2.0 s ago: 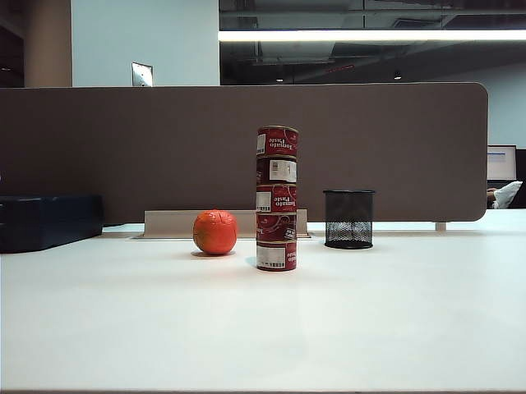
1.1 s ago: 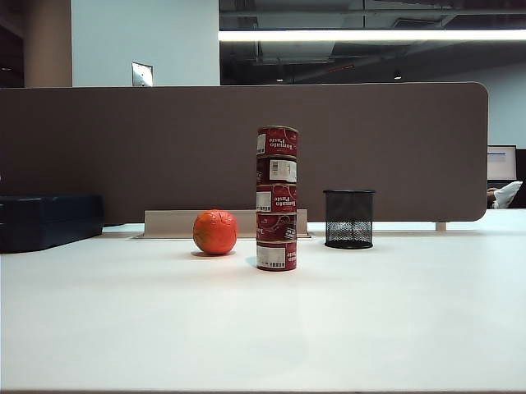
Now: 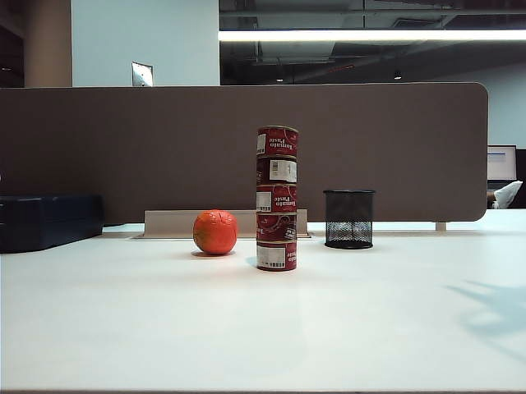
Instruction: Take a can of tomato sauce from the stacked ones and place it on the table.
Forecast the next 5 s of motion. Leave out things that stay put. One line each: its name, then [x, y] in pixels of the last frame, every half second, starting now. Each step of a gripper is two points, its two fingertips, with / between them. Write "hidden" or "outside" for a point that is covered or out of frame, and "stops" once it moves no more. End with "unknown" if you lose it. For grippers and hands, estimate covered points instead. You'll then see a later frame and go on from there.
robot's right gripper: outside outside [272, 17]/[318, 62] [261, 77]/[307, 111] [258, 101]/[303, 131] [254, 126]/[300, 154] [254, 129]/[301, 156] [253, 134]/[300, 161] [259, 133]/[288, 151] stops

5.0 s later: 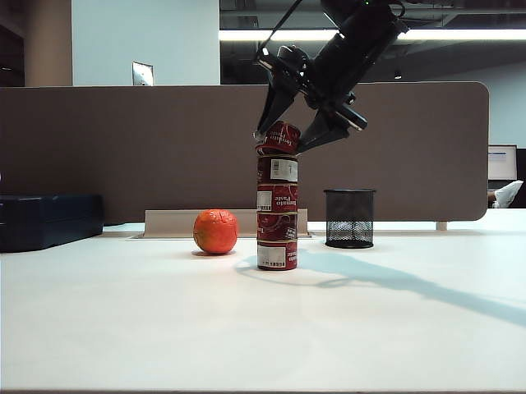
red tomato paste can: [279, 139] [283, 119] [308, 89] [377, 52] [446, 23] [480, 68] [492, 149] [511, 199] [504, 243] [505, 265] [503, 267]
robot's right gripper: [259, 133]/[287, 151] [261, 114]/[289, 133] [281, 75]/[308, 95] [359, 41]/[390, 61] [431, 6]/[463, 20] [460, 61]/[495, 72] [461, 144]/[498, 155] [488, 198]/outside [480, 243]/[521, 248] [482, 256]/[524, 261] [481, 261]/[522, 266]

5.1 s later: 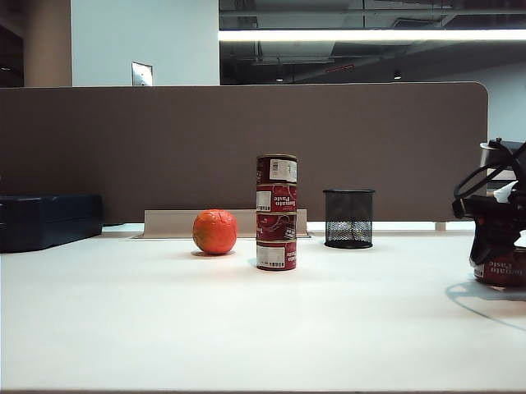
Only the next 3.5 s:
robot's right gripper: [480, 261]/[523, 266] [459, 230]/outside [507, 99]/outside outside outside outside outside outside

